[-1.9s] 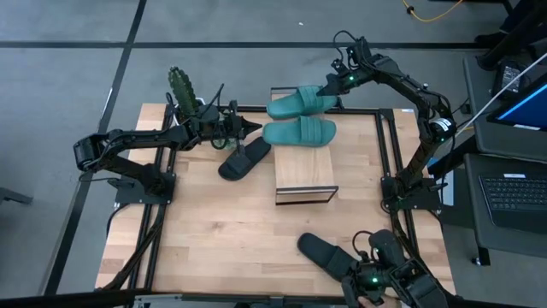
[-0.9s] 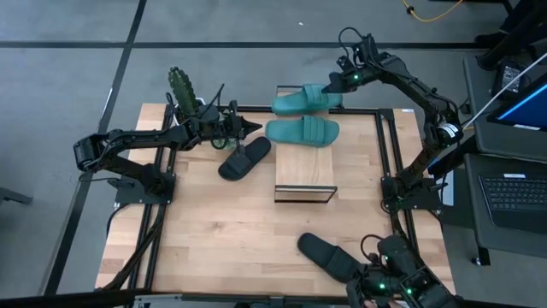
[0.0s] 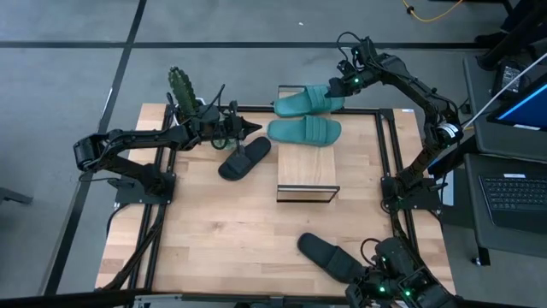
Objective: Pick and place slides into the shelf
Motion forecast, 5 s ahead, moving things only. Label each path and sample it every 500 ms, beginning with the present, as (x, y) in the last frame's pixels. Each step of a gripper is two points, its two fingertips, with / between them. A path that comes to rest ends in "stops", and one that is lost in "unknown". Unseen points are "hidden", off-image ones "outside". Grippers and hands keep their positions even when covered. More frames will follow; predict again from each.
robot's left gripper: (262, 127)/(262, 127) (262, 128)/(262, 128) (263, 129)/(263, 129) (263, 129)/(263, 129) (263, 129)/(263, 129) (264, 136)/(264, 136) (269, 142)/(269, 142) (287, 146)/(287, 146) (299, 158)/(299, 158) (302, 159)/(302, 159) (309, 154)/(309, 154)
robot's right gripper: (327, 96)/(328, 96) (326, 96)/(329, 96) (328, 96)/(332, 96) (331, 89)/(335, 88) (328, 94)/(330, 90) (328, 118)/(329, 116) (337, 133)/(337, 132) (335, 134)/(336, 132) (332, 137)/(333, 135) stops

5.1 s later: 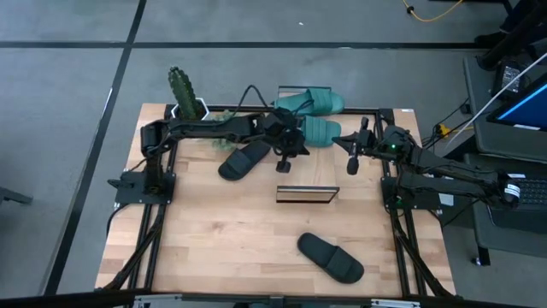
robot's left gripper: (309, 155)/(309, 155) (308, 155)/(308, 155) (307, 142)/(307, 142) (307, 138)/(307, 138) (310, 142)/(310, 142) (313, 148)/(313, 148) (299, 154)/(299, 154) (281, 160)/(281, 160) (275, 169)/(275, 169) (274, 178)/(274, 178) (274, 180)/(274, 180)
robot's right gripper: (332, 139)/(332, 139) (332, 139)/(332, 139) (332, 139)/(332, 139) (332, 139)/(332, 139) (332, 140)/(332, 140) (332, 141)/(332, 141) (332, 144)/(332, 144) (330, 152)/(330, 152) (329, 158)/(329, 157) (330, 162)/(330, 162) (333, 174)/(333, 174)

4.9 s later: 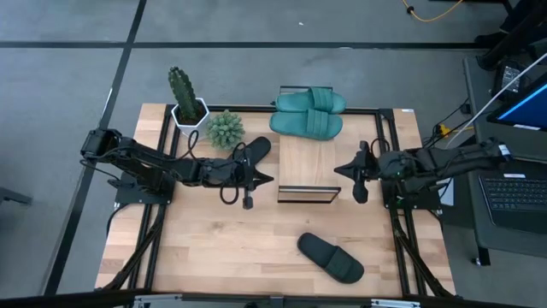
black slide sandal: (331, 258) (331, 258) (331, 258) (331, 258) (331, 258) (331, 258) (331, 258) (330, 258) (319, 252) (316, 248) (316, 247)
robot's left gripper: (274, 179)/(274, 179) (274, 185)/(274, 185) (273, 193)/(273, 193) (272, 200)/(272, 200) (271, 203)/(271, 203) (271, 203)/(271, 203) (271, 203)/(271, 203) (271, 203)/(271, 203) (271, 203)/(271, 203) (271, 203)/(271, 203) (269, 209)/(269, 209)
robot's right gripper: (335, 171)/(335, 170) (330, 194)/(330, 194) (333, 223)/(333, 223) (348, 237)/(348, 236) (348, 260)/(349, 259) (343, 279)/(347, 274) (342, 279)/(347, 274) (341, 279)/(346, 275) (327, 277)/(332, 272) (313, 268)/(318, 262) (312, 263)/(315, 255)

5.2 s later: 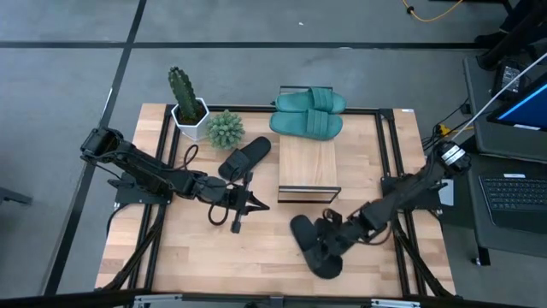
black slide sandal: (316, 247) (316, 247) (315, 247) (315, 247) (316, 248) (316, 248) (314, 248) (304, 245) (294, 244) (285, 231) (279, 204)
robot's left gripper: (269, 209)/(269, 209) (269, 209)/(269, 209) (269, 209)/(269, 209) (269, 209)/(269, 209) (269, 209)/(269, 209) (269, 209)/(269, 209) (269, 209)/(269, 209) (267, 217)/(267, 217) (260, 229)/(260, 229) (256, 233)/(256, 233) (250, 239)/(250, 239)
robot's right gripper: (316, 252)/(317, 243) (325, 249)/(325, 242) (324, 246)/(323, 239) (320, 247)/(319, 240) (320, 249)/(318, 238) (324, 258)/(322, 248) (322, 257)/(321, 253) (309, 256)/(309, 255) (299, 260)/(299, 260) (284, 248)/(284, 247) (279, 224)/(279, 223)

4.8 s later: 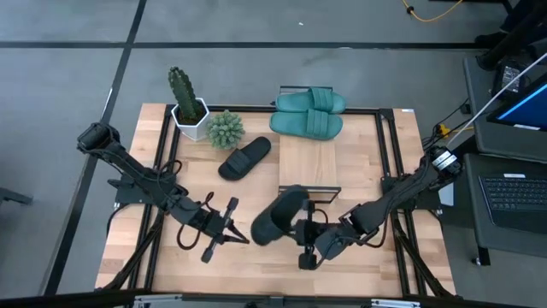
black slide sandal: (279, 216) (277, 186) (279, 162) (284, 151) (285, 146) (285, 141) (287, 137) stops
robot's left gripper: (250, 242)/(250, 242) (253, 230)/(253, 230) (255, 200)/(255, 200) (256, 174)/(256, 174) (256, 161)/(257, 168) (258, 153)/(259, 162) (258, 153)/(259, 162) (259, 148)/(260, 157) (261, 145)/(261, 154) (265, 144)/(265, 153) (267, 148)/(267, 149)
robot's right gripper: (281, 233)/(281, 232) (276, 198)/(276, 197) (272, 176)/(272, 176) (276, 168)/(276, 167) (279, 161)/(279, 160) (278, 161)/(278, 161) (282, 156)/(282, 156) (281, 159)/(282, 158) stops

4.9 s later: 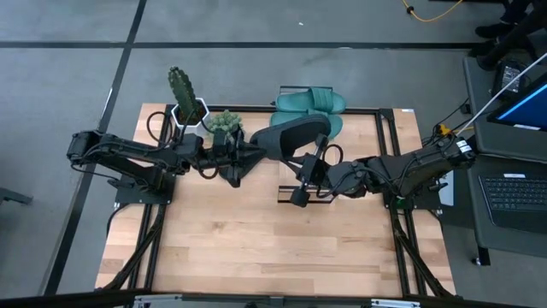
black slide sandal: (289, 137) (289, 136) (287, 129) (286, 121) (288, 120) (291, 128) (294, 137) (297, 143) (299, 149) stops
robot's left gripper: (267, 148)/(267, 149) (267, 148)/(267, 148) (267, 141)/(267, 141) (267, 134)/(267, 134) (266, 130)/(266, 130) (272, 132)/(272, 132) (277, 143)/(277, 143) (283, 147)/(283, 147) (288, 154)/(288, 154) (288, 151)/(288, 152) (287, 147)/(288, 148)
robot's right gripper: (281, 161)/(281, 161) (281, 163)/(282, 160) (281, 165)/(287, 152) (291, 155)/(296, 145) (317, 151)/(317, 151) (318, 167)/(318, 167) (323, 181)/(323, 181) stops

